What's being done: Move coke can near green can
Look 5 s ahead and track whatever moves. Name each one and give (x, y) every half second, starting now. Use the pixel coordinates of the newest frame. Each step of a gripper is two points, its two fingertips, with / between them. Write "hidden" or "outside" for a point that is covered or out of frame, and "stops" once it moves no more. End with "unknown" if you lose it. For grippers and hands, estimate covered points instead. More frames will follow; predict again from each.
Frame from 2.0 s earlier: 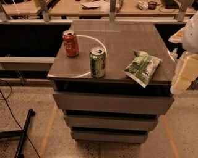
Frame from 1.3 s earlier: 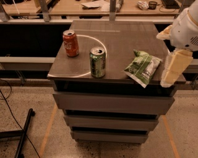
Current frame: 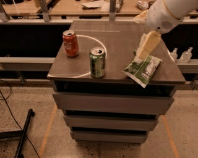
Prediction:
red coke can: (71, 44) (71, 44) (71, 44) (71, 44) (71, 44) (71, 44) (71, 44) (70, 44) (75, 39) (85, 32) (101, 28)
robot gripper: (137, 61)/(134, 20) (119, 48)/(123, 10) (102, 39)/(111, 5) (87, 36)/(99, 5) (76, 39)/(88, 10) (67, 43)/(77, 17) (63, 47)/(70, 27) (63, 44)/(67, 33) (68, 39)/(71, 28) (79, 32)/(81, 21) (94, 27)/(97, 16)

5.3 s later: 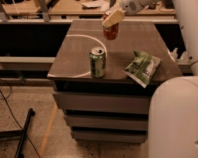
red coke can: (111, 25) (124, 32) (129, 41) (124, 46) (119, 51) (116, 54) (117, 55) (116, 58) stops
robot gripper: (104, 24)/(107, 12) (118, 32)/(121, 19) (123, 40)/(127, 27) (118, 46)/(123, 32) (113, 51)/(118, 37) (109, 55)/(115, 40) (110, 56)/(115, 41) (112, 63)/(119, 35) (112, 65)/(120, 33) (119, 64)/(127, 32) (127, 61)/(136, 26)

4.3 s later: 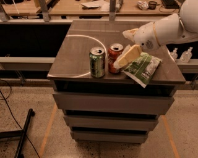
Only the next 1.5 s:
robot gripper: (116, 65)/(124, 34) (124, 62)/(133, 28) (128, 60)/(136, 25) (130, 59)/(138, 24)

